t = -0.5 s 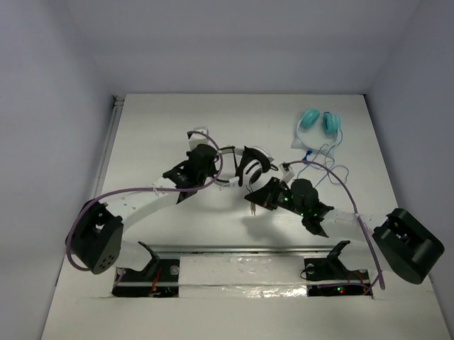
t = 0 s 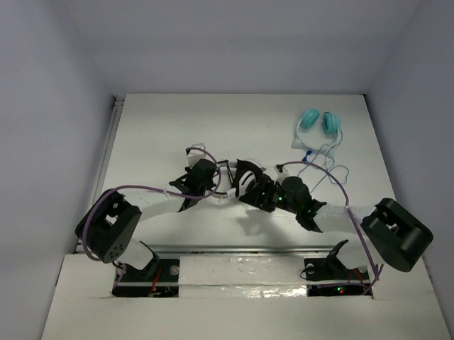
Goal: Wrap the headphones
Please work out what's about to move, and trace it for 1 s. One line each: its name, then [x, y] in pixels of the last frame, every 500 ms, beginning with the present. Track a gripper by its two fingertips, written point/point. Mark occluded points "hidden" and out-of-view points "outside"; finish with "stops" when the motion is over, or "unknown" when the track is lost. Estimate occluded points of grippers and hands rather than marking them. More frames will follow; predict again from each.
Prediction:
robot's left gripper: [205, 176]/[208, 176] [197, 173]/[209, 170] [184, 148]/[209, 141]
robot's right gripper: [239, 199]/[247, 202] [245, 192]/[259, 192] [272, 151]/[292, 157]

